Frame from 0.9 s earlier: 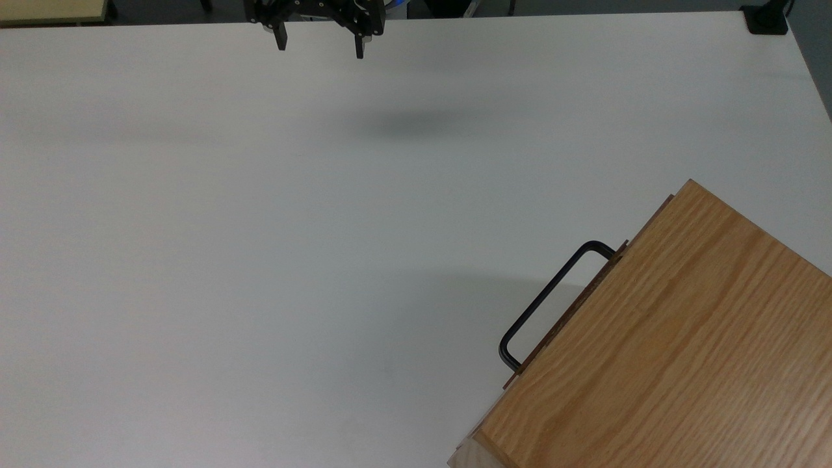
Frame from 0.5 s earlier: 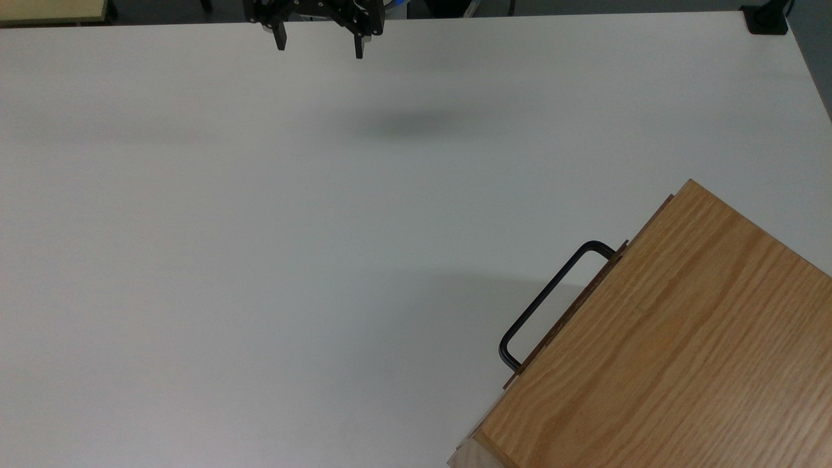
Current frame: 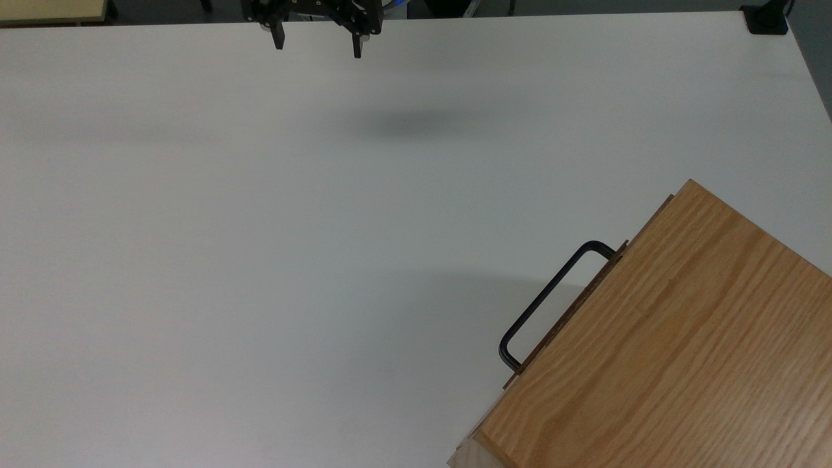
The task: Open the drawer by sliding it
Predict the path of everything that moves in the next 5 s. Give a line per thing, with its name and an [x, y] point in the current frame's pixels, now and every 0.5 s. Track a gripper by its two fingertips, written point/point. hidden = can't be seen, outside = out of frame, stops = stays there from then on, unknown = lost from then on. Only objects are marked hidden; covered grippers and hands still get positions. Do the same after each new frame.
wooden drawer with black handle: [660, 382] [660, 382] [660, 382] [660, 382] [660, 382] [660, 382] [660, 381] [653, 377] [633, 361] stops
gripper: [286, 45]/[356, 53] [288, 47]/[358, 55] [325, 123]/[382, 140] [384, 190]/[432, 204] [460, 252]/[519, 263] [519, 259]/[580, 266] [531, 291]/[571, 297] [545, 302]/[558, 304] [487, 291]/[498, 293] [476, 238]/[483, 239] [478, 223]/[514, 228]

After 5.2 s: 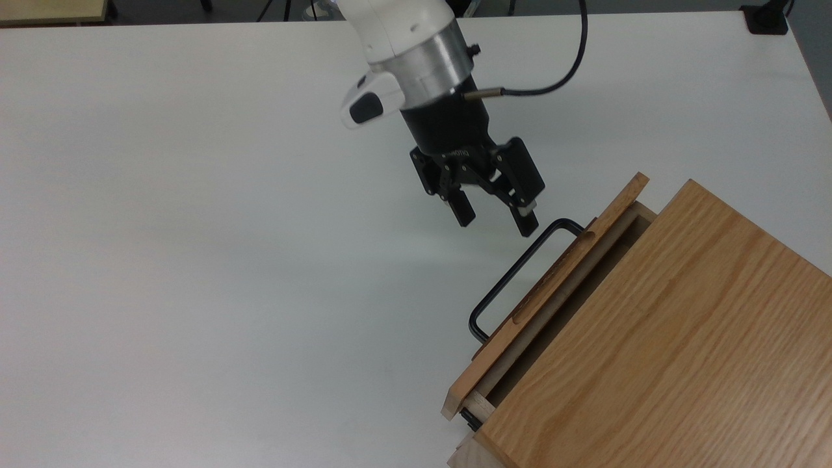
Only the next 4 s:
wooden drawer with black handle: [629, 359] [626, 356] [619, 352] [596, 334] [557, 306] [518, 275] [492, 256] stops
gripper: [472, 222]/[528, 231] [495, 264]/[529, 270] [511, 269]/[521, 272] [491, 251]/[501, 254] [454, 220]/[463, 223] [417, 190]/[426, 192] [390, 166]/[398, 168] [362, 120]/[389, 124] [282, 45]/[348, 60]

